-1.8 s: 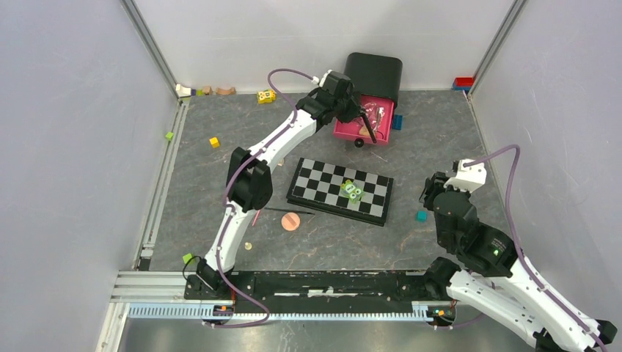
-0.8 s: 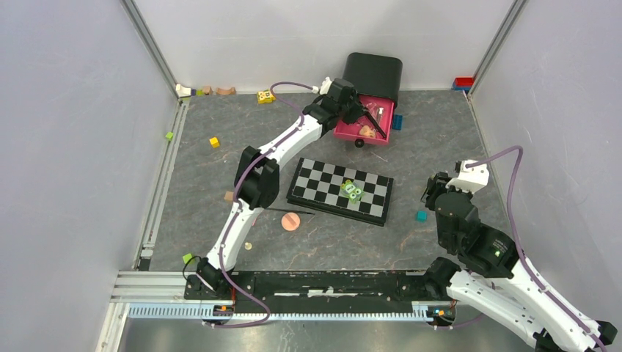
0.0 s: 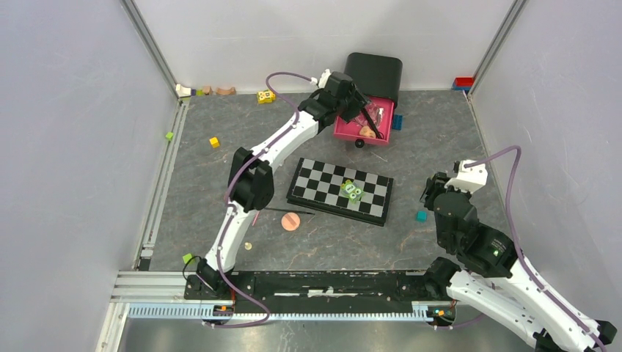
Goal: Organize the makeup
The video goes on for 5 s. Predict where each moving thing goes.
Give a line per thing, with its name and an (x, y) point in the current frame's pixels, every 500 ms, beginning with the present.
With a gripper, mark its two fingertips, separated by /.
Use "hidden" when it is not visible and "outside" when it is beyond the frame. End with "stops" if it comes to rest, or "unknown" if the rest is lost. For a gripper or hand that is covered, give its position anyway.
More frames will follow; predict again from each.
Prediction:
robot's left gripper: (360, 112)/(371, 102) (339, 105)/(360, 95) (279, 126)/(305, 112) (238, 139)/(264, 118) (234, 143)/(260, 121) (226, 143)/(250, 119) (224, 145)/(246, 120) (229, 146)/(249, 121) (233, 153)/(255, 132) (215, 165)/(242, 152) (216, 176)/(243, 166)
robot's right gripper: (428, 178)/(442, 181) (421, 178)/(435, 180) (399, 178)/(413, 178) (353, 186)/(365, 183) (311, 208)/(321, 201) (294, 223)/(304, 214) (294, 224)/(305, 215) (294, 225)/(305, 215) (291, 227)/(303, 218) (294, 215)/(302, 211) (295, 214)/(302, 211)

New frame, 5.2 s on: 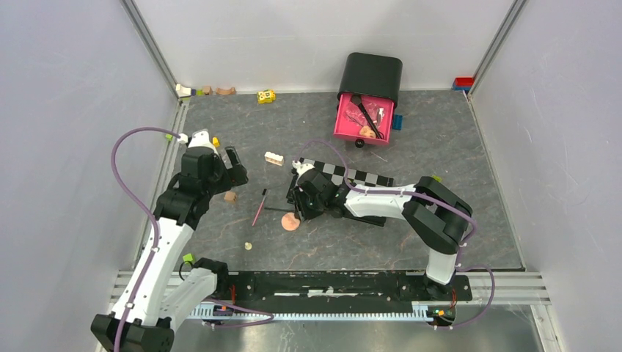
round peach powder puff: (291, 222) (291, 222) (292, 216) (295, 206) (311, 176) (347, 125) (351, 118) (350, 118) (349, 122) stops
robot's right gripper: (296, 215)/(303, 212) (296, 219)/(302, 216) (297, 218)/(298, 218) (298, 210)/(298, 210) (319, 175)/(319, 175) (356, 122)/(356, 122) (357, 112)/(357, 112) (357, 117)/(357, 117) (356, 122)/(356, 122) (353, 111)/(358, 112) (355, 109)/(360, 109)

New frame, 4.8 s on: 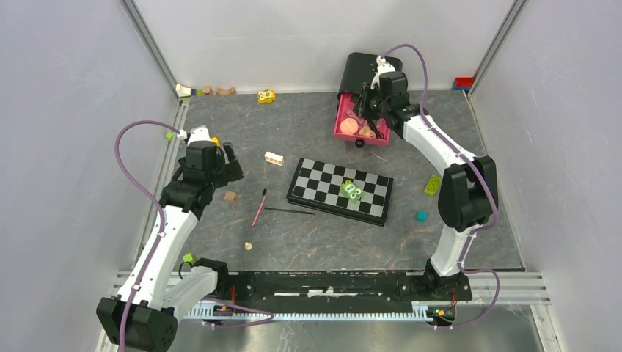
thin pink makeup brush: (259, 207) (259, 207) (259, 207) (259, 207) (259, 207) (259, 208) (260, 209) (262, 210) (265, 200) (291, 168) (329, 139)
robot's left gripper: (209, 176)/(236, 167) (216, 179)/(243, 171) (241, 192)/(265, 188) (250, 207)/(269, 204) (252, 203)/(267, 201) (259, 199)/(263, 198) (258, 200)/(264, 199) (262, 200)/(262, 200) (258, 194)/(258, 194) (291, 152)/(291, 152) (331, 130)/(331, 130)
robot's right gripper: (355, 109)/(360, 110) (335, 132)/(340, 130) (344, 177)/(349, 175) (347, 184)/(352, 182) (346, 182)/(352, 180) (346, 183)/(352, 181) (346, 183)/(352, 181) (346, 183)/(352, 181) (350, 181)/(355, 179) (373, 166)/(379, 165) (399, 165)/(407, 164)

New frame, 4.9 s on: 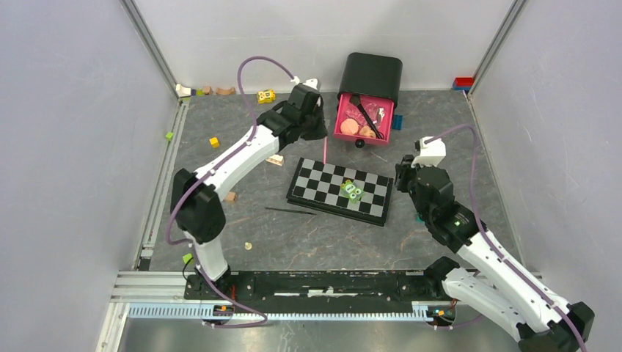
thin pink makeup brush: (326, 141) (352, 128) (360, 122) (367, 118) stops
robot's left gripper: (326, 133)/(326, 133) (354, 118)/(354, 118) (360, 113)/(360, 113) (362, 115)/(362, 115) (366, 111)/(366, 111) (370, 109)/(370, 109) (369, 113)/(371, 111) (370, 111)/(372, 109) (366, 104)/(369, 102) (331, 126)/(332, 125) (274, 182)/(282, 180)
robot's right gripper: (396, 164)/(404, 164) (413, 169)/(420, 170) (418, 172)/(425, 173) (418, 172)/(425, 173) (419, 173)/(426, 174) (419, 173)/(426, 175) (419, 174)/(426, 175) (419, 174)/(426, 175) (418, 174)/(426, 175) (415, 175)/(423, 176) (398, 170)/(410, 171)

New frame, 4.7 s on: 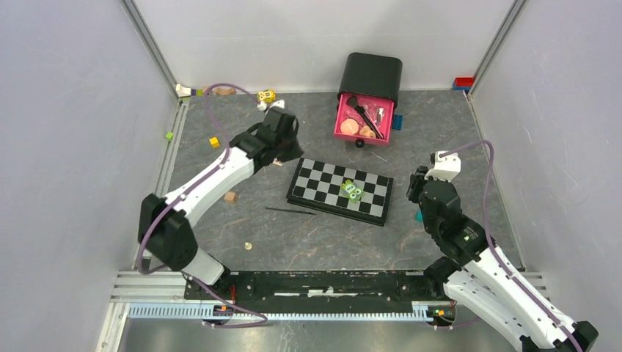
thin black liner brush: (291, 210) (291, 210) (291, 210) (291, 210) (291, 210) (291, 210) (291, 210) (290, 213) (289, 223) (286, 230) (286, 234)
robot's left gripper: (301, 152)/(302, 152) (266, 191)/(276, 189) (263, 193)/(282, 190) (269, 193)/(285, 191) (272, 198)/(282, 196) (286, 193)/(296, 192) (280, 195)/(291, 194) (279, 208)/(290, 207) (285, 216)/(297, 216) (275, 216)/(288, 216) (267, 226)/(284, 223)
robot's right gripper: (411, 175)/(419, 176) (385, 144)/(406, 144) (380, 91)/(409, 90) (380, 94)/(409, 91) (386, 95)/(415, 93) (383, 115)/(412, 113) (388, 124)/(418, 123) (386, 128)/(417, 128) (386, 130)/(416, 129) (385, 133)/(415, 132) (383, 136)/(414, 134)

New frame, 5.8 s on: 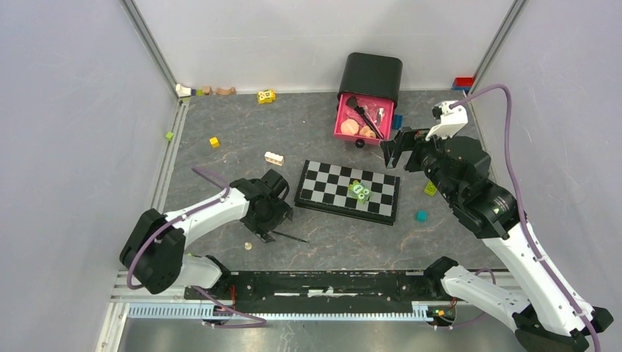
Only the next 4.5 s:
thin black liner brush: (286, 234) (286, 234) (285, 236) (285, 237) (283, 226) (296, 191) (342, 145) (361, 120) (366, 116) (367, 116)
robot's left gripper: (274, 239)/(290, 220) (279, 239)/(289, 226) (280, 240)/(284, 234) (283, 238)/(283, 238) (276, 224)/(276, 224) (291, 186)/(291, 186) (349, 134)/(349, 134) (361, 116)/(361, 116) (363, 111)/(363, 111) (367, 107)/(367, 107)
robot's right gripper: (383, 141)/(414, 138) (384, 142)/(415, 138) (384, 143)/(415, 139) (385, 143)/(417, 139) (385, 144)/(417, 140) (388, 145)/(421, 140) (395, 150)/(427, 146) (399, 152)/(432, 150) stops

